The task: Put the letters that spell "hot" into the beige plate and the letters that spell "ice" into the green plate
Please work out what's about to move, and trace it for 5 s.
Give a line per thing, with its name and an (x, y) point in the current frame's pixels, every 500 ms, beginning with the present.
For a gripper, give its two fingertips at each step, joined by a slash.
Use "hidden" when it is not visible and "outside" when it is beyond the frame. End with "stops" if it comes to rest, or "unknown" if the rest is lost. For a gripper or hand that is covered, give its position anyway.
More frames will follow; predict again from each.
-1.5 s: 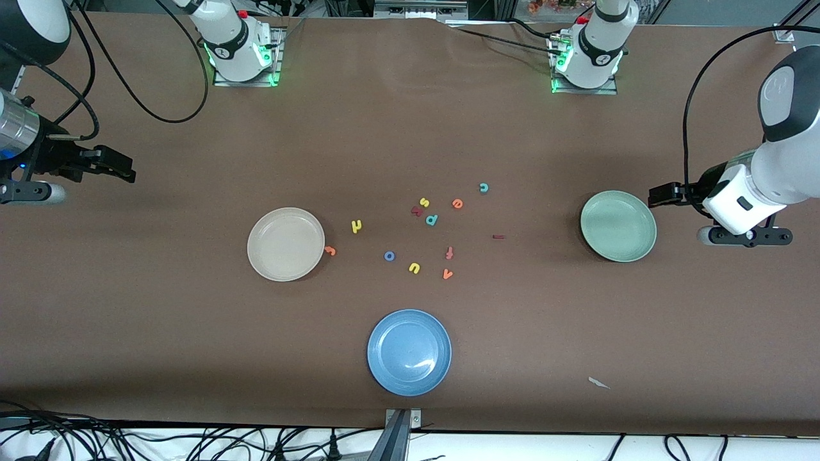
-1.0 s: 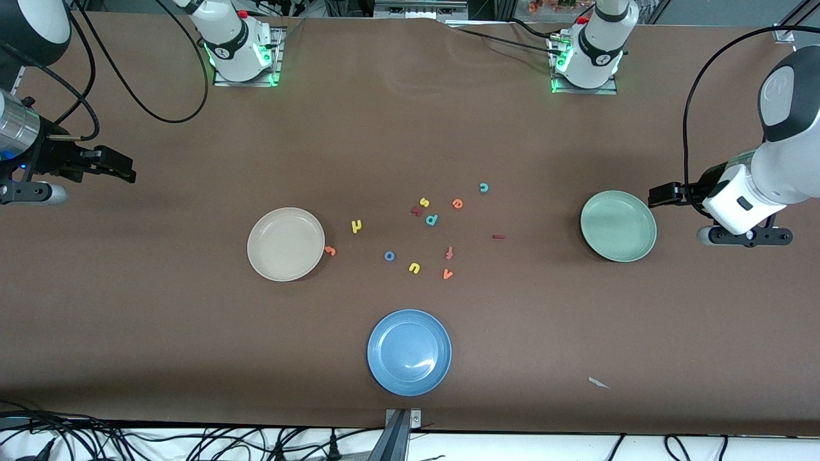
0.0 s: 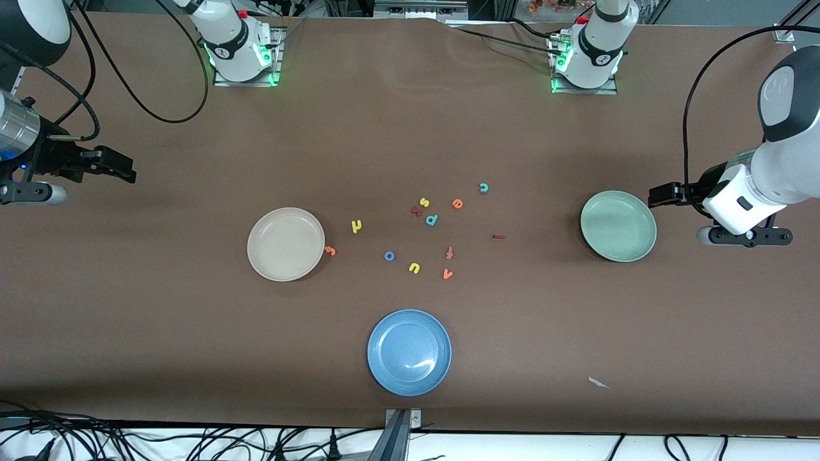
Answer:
robot's left gripper: (651, 202)/(695, 203) (642, 202)/(686, 203) (600, 205)/(642, 199) (533, 207)/(570, 198) (494, 200)/(525, 192) (483, 196)/(512, 188) (477, 196)/(502, 188) (477, 195)/(496, 189) (476, 195)/(495, 189) (471, 192)/(489, 186) (472, 192)/(486, 188)
robot's right gripper: (85, 178)/(133, 179) (85, 179)/(133, 179) (90, 181)/(138, 181) (131, 213)/(177, 209) (202, 230)/(246, 229) (250, 251)/(291, 250) (299, 247)/(337, 250) (314, 259)/(350, 266) (317, 266)/(351, 277) (323, 264)/(356, 275) (330, 243)/(362, 253)

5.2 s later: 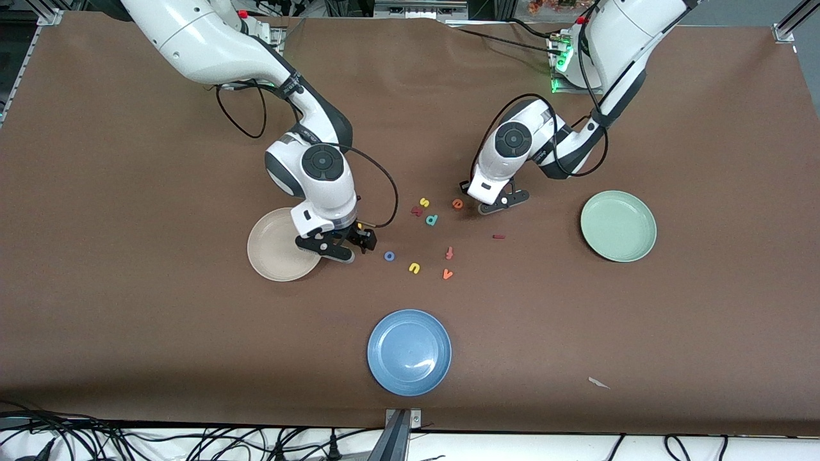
robot's left gripper: (473, 192)/(484, 188) (475, 192)/(483, 190) (489, 202)/(496, 199) (536, 214)/(544, 212) (587, 221)/(596, 220) (600, 222)/(609, 221) (588, 225)/(617, 222) (537, 230)/(568, 219) (512, 244)/(532, 220) (499, 251)/(509, 223) (494, 252)/(501, 226)
robot's right gripper: (330, 240)/(363, 250) (331, 237)/(363, 247) (331, 236)/(364, 247) (342, 231)/(376, 239) (330, 243)/(364, 240) (334, 239)/(366, 227) (335, 231)/(367, 218) (337, 227)/(368, 216) (345, 226)/(371, 218) (347, 227)/(369, 220) (350, 227)/(363, 223)

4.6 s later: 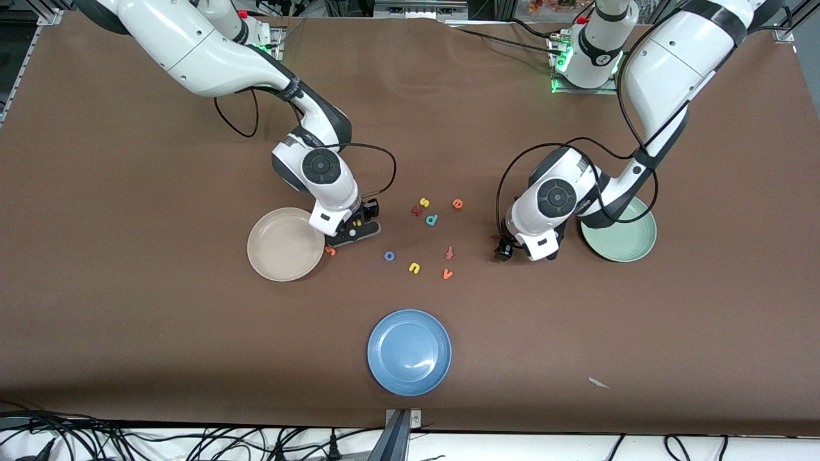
robot's left gripper: (497, 251)/(506, 223) (494, 252)/(501, 228) (493, 251)/(498, 231) (494, 246)/(495, 241) (498, 242)/(500, 239) (535, 237)/(537, 234) (583, 226)/(586, 224) (614, 225)/(618, 224) (615, 226)/(626, 222) (574, 226)/(606, 212) (519, 215)/(546, 194)
robot's right gripper: (347, 227)/(368, 221) (352, 227)/(361, 224) (344, 230)/(353, 227) (306, 232)/(316, 230) (281, 236)/(292, 233) (275, 239)/(304, 231) (324, 230)/(351, 221) (327, 246)/(352, 237) (330, 258)/(354, 248) (331, 261)/(354, 252) (328, 265)/(349, 255)

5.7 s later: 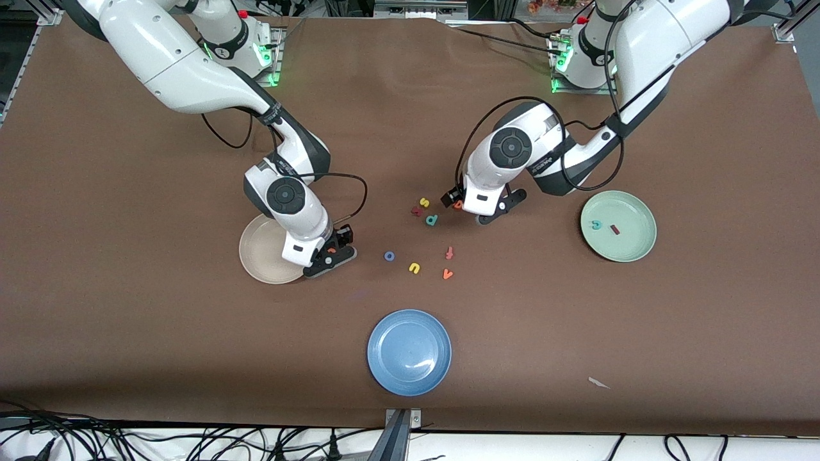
robot's left gripper: (450, 200)/(477, 182) (447, 213)/(472, 196) (445, 213)/(467, 197) (445, 208)/(464, 195) (449, 208)/(464, 198) (450, 206)/(458, 201) (451, 206)/(458, 201) (470, 216)/(477, 210) (513, 220)/(521, 215) (579, 222)/(589, 217) (637, 221)/(648, 219)
robot's right gripper: (324, 258)/(344, 248) (325, 252)/(336, 247) (326, 252)/(332, 249) (300, 255)/(307, 252) (280, 258)/(295, 252) (291, 253)/(313, 245) (331, 242)/(354, 239) (339, 256)/(361, 257) (359, 260)/(380, 263) (368, 261)/(389, 266) (371, 260)/(392, 265)

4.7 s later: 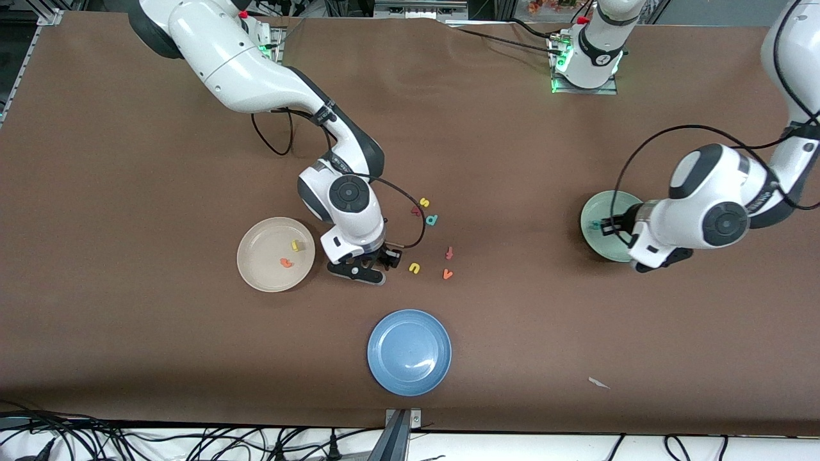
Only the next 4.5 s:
robot's left gripper: (605, 222)/(615, 218) (639, 219)/(649, 217) (630, 222)/(655, 216) (652, 229)/(690, 220) (667, 222)/(710, 212) (658, 225)/(701, 215) (664, 218)/(706, 205) (675, 220)/(718, 207) (682, 202)/(726, 190) (677, 180)/(724, 169)
robot's right gripper: (367, 261)/(387, 266) (373, 259)/(393, 265) (377, 256)/(396, 261) (382, 259)/(391, 262) (367, 267)/(376, 270) (306, 259)/(316, 260) (271, 243)/(294, 243) (256, 243)/(293, 244) (203, 217)/(247, 217) (98, 189)/(148, 189)

